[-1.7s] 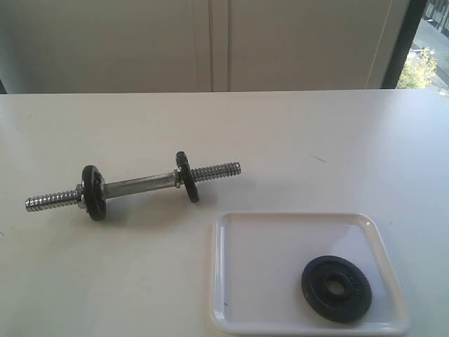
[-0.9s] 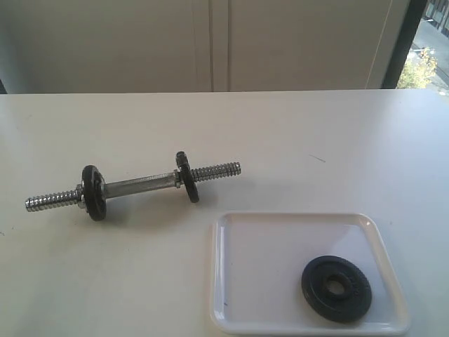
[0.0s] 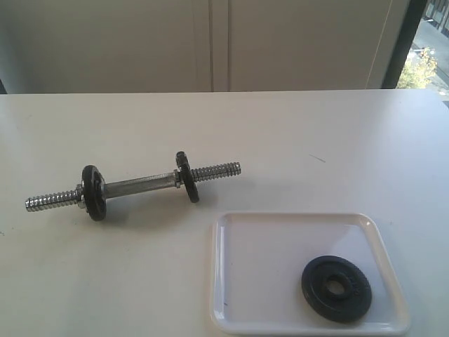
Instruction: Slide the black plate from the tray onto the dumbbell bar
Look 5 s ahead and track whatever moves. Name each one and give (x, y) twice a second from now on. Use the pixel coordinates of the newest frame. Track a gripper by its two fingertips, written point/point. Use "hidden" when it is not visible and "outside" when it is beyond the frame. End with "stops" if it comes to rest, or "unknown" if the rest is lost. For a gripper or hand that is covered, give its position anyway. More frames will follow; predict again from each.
robot's left gripper: outside outside outside outside outside outside outside outside outside (48, 147)/(51, 149) (67, 148)/(69, 150)

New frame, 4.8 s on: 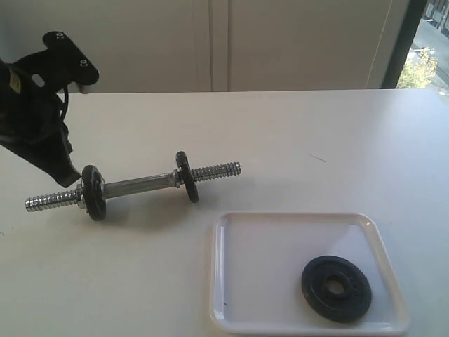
robot's left gripper: (63, 151)/(65, 153) (82, 139)/(84, 141) (109, 141)/(110, 143) (118, 138)/(123, 154) (128, 121)/(145, 161) (146, 150)/(155, 189) (160, 156)/(166, 195) (160, 177)/(165, 214) (150, 176)/(154, 211) (151, 170)/(157, 205) (152, 168)/(161, 202)

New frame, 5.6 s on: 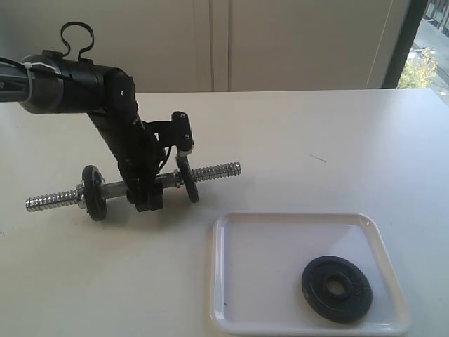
robot's left gripper: (153, 175)/(162, 208) (154, 174)/(162, 208) (156, 183)/(160, 199) (156, 183)/(160, 199) (156, 183)/(160, 199) (156, 183)/(161, 199) (150, 183)/(157, 199) stops
robot's right gripper: outside outside outside outside outside outside outside outside outside outside (374, 215)/(374, 215)

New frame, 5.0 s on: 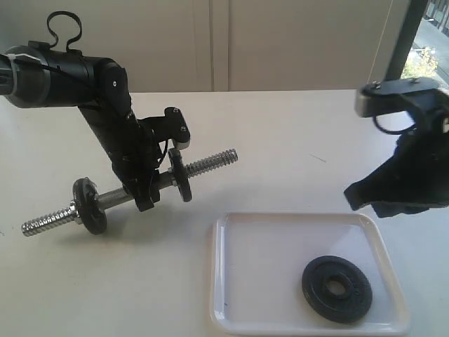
black weight plate: (337, 289) (337, 289) (337, 289) (337, 289) (336, 289) (332, 291) (330, 291) (318, 278) (289, 232) (273, 185) (268, 162)
chrome dumbbell bar with plates: (131, 192) (132, 194) (130, 197) (130, 197) (130, 197) (130, 197) (130, 198) (130, 201) (131, 204) (132, 202) (135, 193)
robot's left gripper: (152, 185)/(158, 200) (153, 187)/(159, 201) (153, 191)/(160, 206) (153, 191)/(160, 206) (153, 191)/(160, 206) (153, 191)/(160, 206) (153, 191)/(160, 206) (154, 194)/(162, 208) (154, 196)/(162, 210) (155, 199)/(163, 213) (153, 182)/(161, 197)
robot's right gripper: (376, 212)/(376, 212) (349, 258)/(354, 255) (320, 282)/(377, 241) (314, 291)/(372, 253) (311, 313)/(369, 277) (303, 325)/(363, 293) (306, 324)/(361, 294) (304, 323)/(359, 294) (262, 221)/(311, 220) (248, 181)/(280, 197) (249, 157)/(272, 180)

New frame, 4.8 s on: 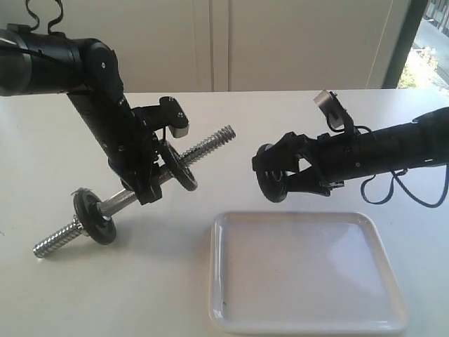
black weight plate: (272, 173) (262, 138) (244, 131) (239, 135) (236, 136) (236, 138) (243, 136) (237, 138) (230, 143) (217, 152) (196, 168)
robot's left gripper: (152, 183)/(161, 197) (152, 184)/(160, 199) (153, 187)/(161, 201) (151, 190)/(159, 204) stops
robot's right gripper: (251, 166)/(277, 185) (247, 128)/(265, 152) (229, 119)/(250, 145) (221, 123)/(240, 151) (221, 122)/(239, 152) (218, 123)/(235, 154) (228, 125)/(246, 156) (220, 124)/(240, 155) (212, 128)/(232, 159) (201, 137)/(224, 164) (175, 154)/(198, 184)

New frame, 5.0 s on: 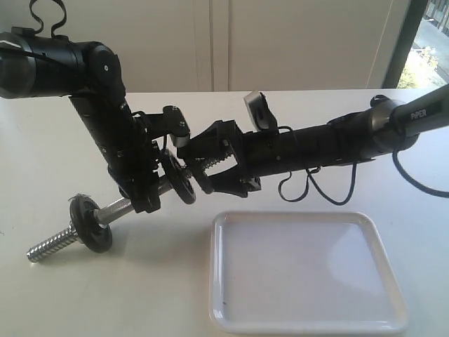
black weight plate: (196, 168) (190, 171) (188, 173) (186, 175) (187, 179) (192, 188) (196, 194) (196, 192) stops
chrome dumbbell bar with plates: (133, 200) (132, 202) (131, 202) (131, 202) (131, 203) (131, 208) stops
robot's left gripper: (151, 192)/(158, 206) (150, 193)/(157, 208) (150, 193)/(157, 208) (149, 193)/(155, 208) (151, 191)/(158, 206) (155, 208)/(162, 222) (155, 207)/(162, 221) (156, 205)/(163, 219) (159, 190)/(171, 210) (158, 189)/(170, 212) (152, 191)/(164, 215)
robot's right gripper: (175, 154)/(198, 184) (167, 158)/(191, 188) (167, 160)/(191, 189) (166, 166)/(191, 193) (201, 157)/(222, 185) (241, 155)/(253, 174) (250, 163)/(250, 163) (255, 111)/(255, 112) (268, 52)/(268, 52) stops

